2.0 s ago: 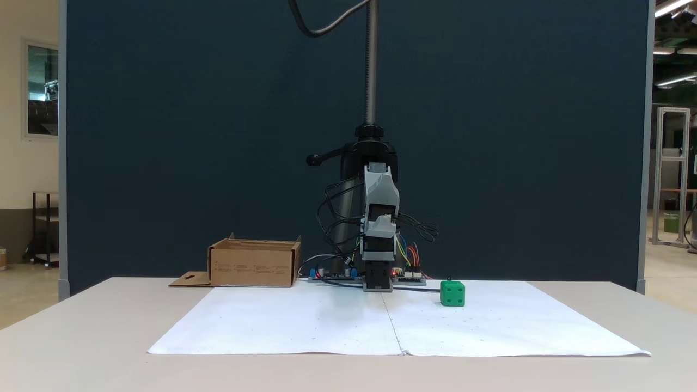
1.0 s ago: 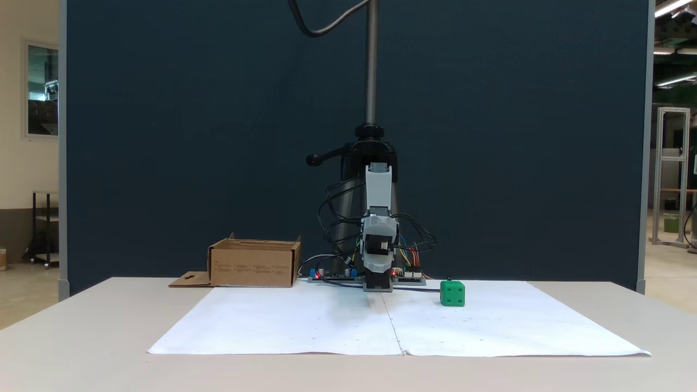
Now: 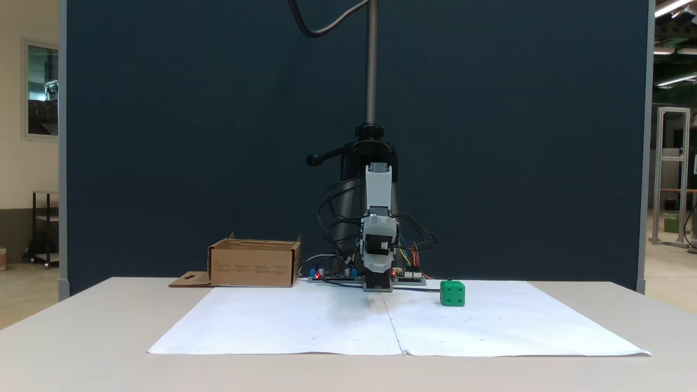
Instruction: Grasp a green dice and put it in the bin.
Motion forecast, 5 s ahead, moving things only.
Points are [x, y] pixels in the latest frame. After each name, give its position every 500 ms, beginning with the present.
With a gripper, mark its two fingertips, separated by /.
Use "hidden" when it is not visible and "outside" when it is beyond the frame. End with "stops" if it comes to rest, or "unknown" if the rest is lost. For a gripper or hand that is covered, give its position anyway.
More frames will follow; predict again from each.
gripper: [384, 227]/[381, 261] [383, 236]/[381, 269] [382, 213]/[384, 241] [395, 246]/[398, 252] [399, 248]/[404, 248] [425, 265]/[419, 259] [426, 266]/[420, 259] [428, 266]/[424, 263] [430, 268]/[425, 265] [443, 277]/[437, 274] [441, 287]/[436, 282]

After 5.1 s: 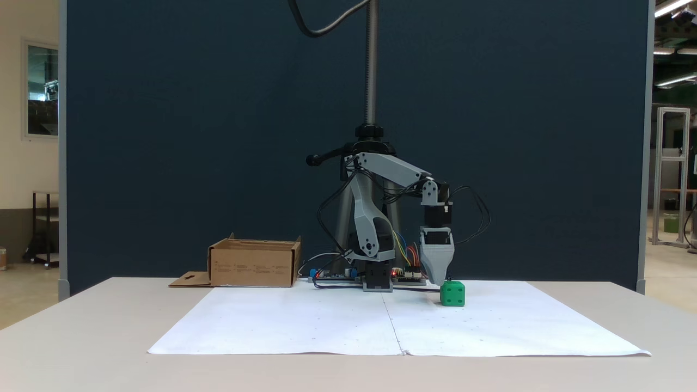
green dice: [452, 293] [452, 293] [452, 293] [452, 293] [449, 292] [444, 291] [382, 270] [319, 250] [256, 230] hidden hidden
gripper: [442, 291]/[437, 285] [448, 291]/[444, 287] [455, 298]/[450, 293] [454, 305]/[449, 299] [455, 309]/[451, 304] [448, 307]/[448, 304] [357, 259]/[371, 265] [235, 195]/[247, 207] [238, 240]/[251, 246] [234, 241]/[258, 250] [209, 193]/[229, 213]

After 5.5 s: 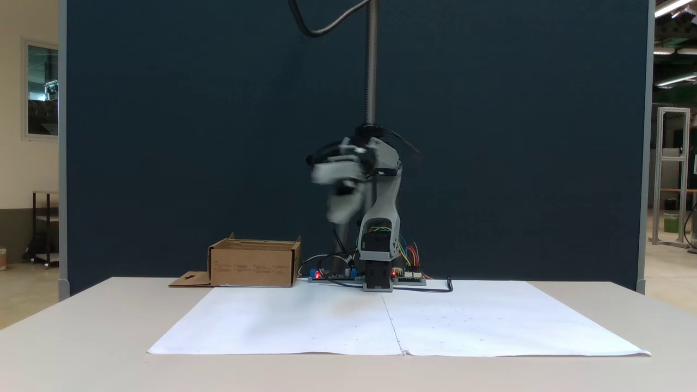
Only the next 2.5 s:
gripper: [306, 178]/[320, 206] [392, 248]/[393, 272] [382, 253]/[385, 281] [382, 240]/[385, 272] [381, 208]/[385, 243] [381, 185]/[386, 220]

